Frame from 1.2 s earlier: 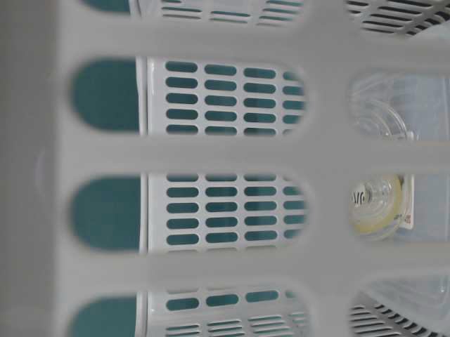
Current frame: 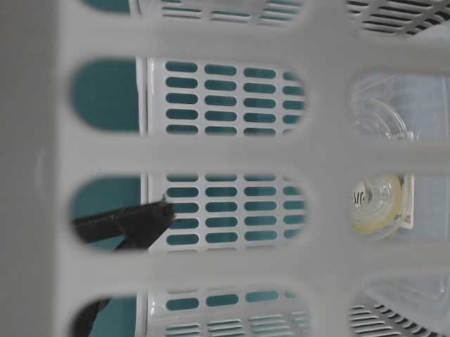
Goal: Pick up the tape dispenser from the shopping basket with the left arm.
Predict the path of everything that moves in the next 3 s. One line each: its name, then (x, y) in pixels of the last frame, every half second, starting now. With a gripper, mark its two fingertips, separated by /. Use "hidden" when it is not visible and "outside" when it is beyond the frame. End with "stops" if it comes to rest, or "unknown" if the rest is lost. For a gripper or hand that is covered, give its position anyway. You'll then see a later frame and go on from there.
clear tape dispenser: (373, 171) (373, 171) (371, 170) (97, 146) hidden hidden hidden
gripper: (172, 208)/(173, 213) (275, 193)/(278, 204) (384, 188)/(388, 202) (109, 165)/(112, 180) outside outside outside

